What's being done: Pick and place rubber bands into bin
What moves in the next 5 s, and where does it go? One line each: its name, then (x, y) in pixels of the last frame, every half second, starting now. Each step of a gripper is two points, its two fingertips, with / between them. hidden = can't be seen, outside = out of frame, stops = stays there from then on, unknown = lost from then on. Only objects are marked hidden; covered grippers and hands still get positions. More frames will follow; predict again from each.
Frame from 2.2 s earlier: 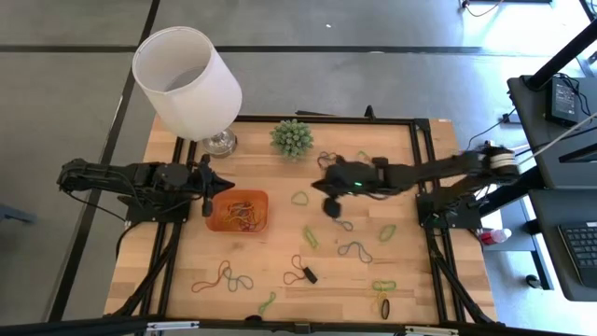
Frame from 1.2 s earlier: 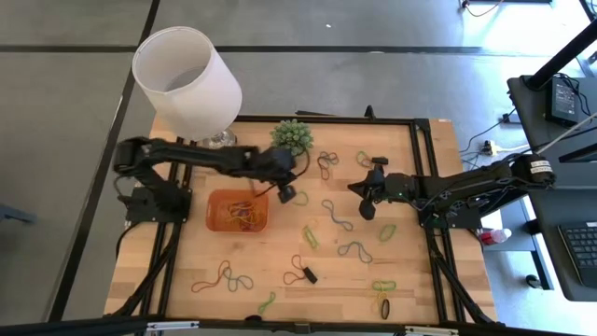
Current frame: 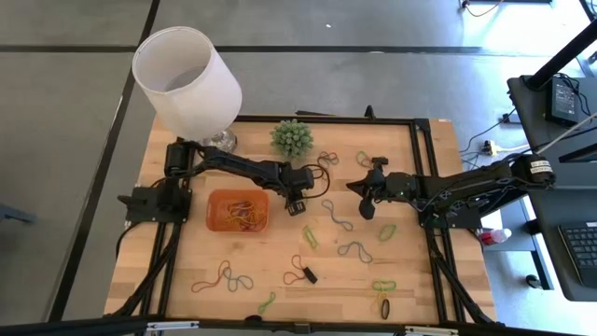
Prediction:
robot's left gripper: (297, 191)/(299, 195) (296, 195)/(296, 195) (271, 189)/(271, 189) (235, 205)/(235, 205) (228, 205)/(229, 206) (226, 210)/(230, 214) (232, 187)/(234, 190) (266, 193)/(266, 193) (276, 199)/(276, 199) stops
robot's right gripper: (346, 186)/(347, 185) (346, 186)/(347, 185) (347, 187)/(347, 186) (347, 187)/(347, 186) (347, 186)/(347, 186) (347, 186)/(347, 186) (347, 186)/(347, 186) (341, 177)/(341, 176) (327, 167)/(331, 163) (327, 172)/(331, 169) (330, 172)/(331, 172)

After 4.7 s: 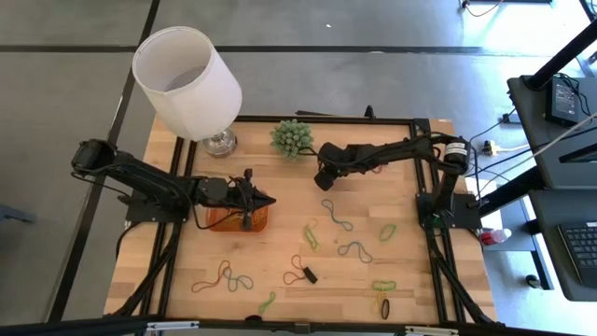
red rubber band: hidden (325, 165) (331, 165) (337, 183) (335, 193) (328, 198) (320, 204) (317, 205) (310, 203) (273, 199) (245, 205)
robot's left gripper: (276, 201)/(276, 201) (276, 202)/(276, 202) (276, 202)/(276, 202) (276, 196)/(276, 197) (276, 182)/(278, 191) (305, 183)/(309, 196) (317, 192)/(320, 204) (319, 200)/(319, 203) (314, 200)/(314, 200) (269, 191)/(269, 191) (238, 200)/(238, 201)
robot's right gripper: (328, 173)/(330, 170) (332, 165)/(332, 165) (337, 159)/(337, 158) (334, 175)/(334, 175) (341, 193)/(341, 193) (323, 196)/(323, 196) (321, 200)/(321, 200) (321, 200)/(321, 200) (324, 205)/(325, 200) (330, 207)/(331, 202) (330, 206)/(331, 201)

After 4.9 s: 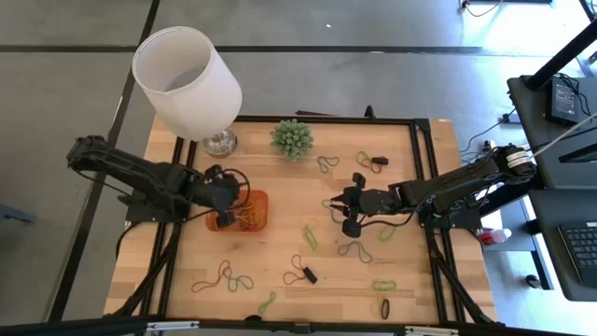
red rubber band: (245, 205) hidden hidden hidden (248, 217) stops
robot's left gripper: (239, 198)/(239, 199) (234, 208)/(234, 208) (236, 211)/(237, 215) (236, 207)/(238, 215) (242, 221)/(242, 221) (251, 253)/(251, 253) (271, 277)/(271, 278) (269, 288)/(268, 295) (274, 291)/(274, 298) (272, 295)/(271, 297) (261, 273)/(261, 273)

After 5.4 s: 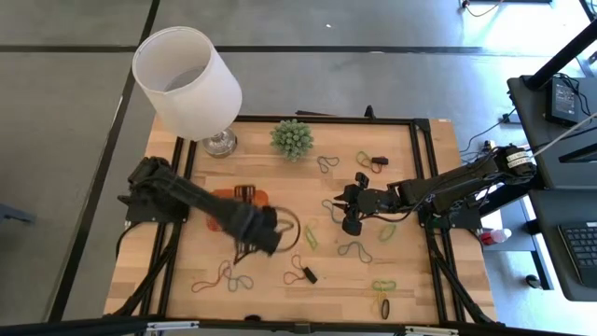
robot's left gripper: (251, 215)/(251, 215) (247, 207)/(247, 208) (245, 211)/(246, 213) (249, 201)/(251, 207) (251, 196)/(251, 196) (265, 192)/(265, 192) (271, 191)/(271, 191) stops
robot's right gripper: (333, 205)/(334, 200) (334, 206)/(336, 201) (334, 208)/(335, 203) (334, 208)/(335, 203) (333, 203)/(334, 198) (357, 164)/(361, 161) (380, 153)/(389, 149) (377, 161)/(390, 157) (381, 162)/(381, 162) (377, 155)/(377, 155) (374, 153)/(374, 153)

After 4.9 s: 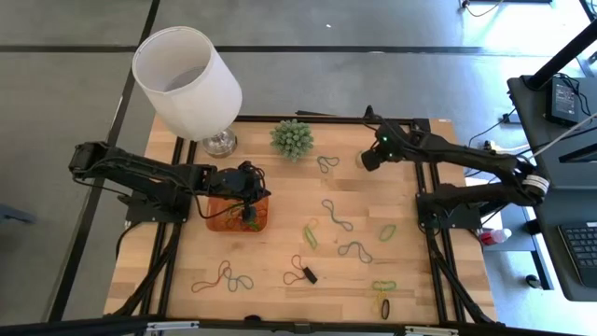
small black block: hidden hidden hidden hidden hidden hidden (357, 165) (339, 171) (303, 184) hidden hidden
robot's left gripper: (271, 194)/(271, 194) (271, 194)/(271, 194) (271, 194)/(271, 194) (271, 194)/(271, 194) (271, 194)/(271, 194) (272, 194)/(272, 194) (273, 193)/(273, 193) (272, 192)/(272, 192) (262, 187)/(262, 187) (248, 186)/(248, 186) (246, 188)/(246, 188)
robot's right gripper: (375, 152)/(375, 152) (373, 154)/(373, 154) (371, 154)/(373, 153) (372, 154)/(373, 154) (377, 169)/(382, 166) (380, 174)/(385, 171) (372, 167)/(372, 167) (347, 169)/(347, 169) (315, 183)/(315, 182) (267, 197)/(267, 197) (253, 208)/(253, 208)

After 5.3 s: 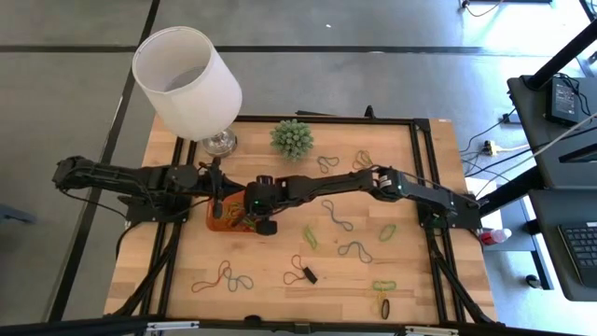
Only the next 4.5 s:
robot's right gripper: (254, 210)/(254, 208) (253, 209)/(253, 203) (254, 210)/(254, 204) (255, 211)/(255, 204) (259, 206)/(260, 192) (287, 200)/(288, 191) (336, 206)/(339, 198) (360, 213)/(363, 206) (346, 219)/(348, 212) (338, 224)/(340, 217)

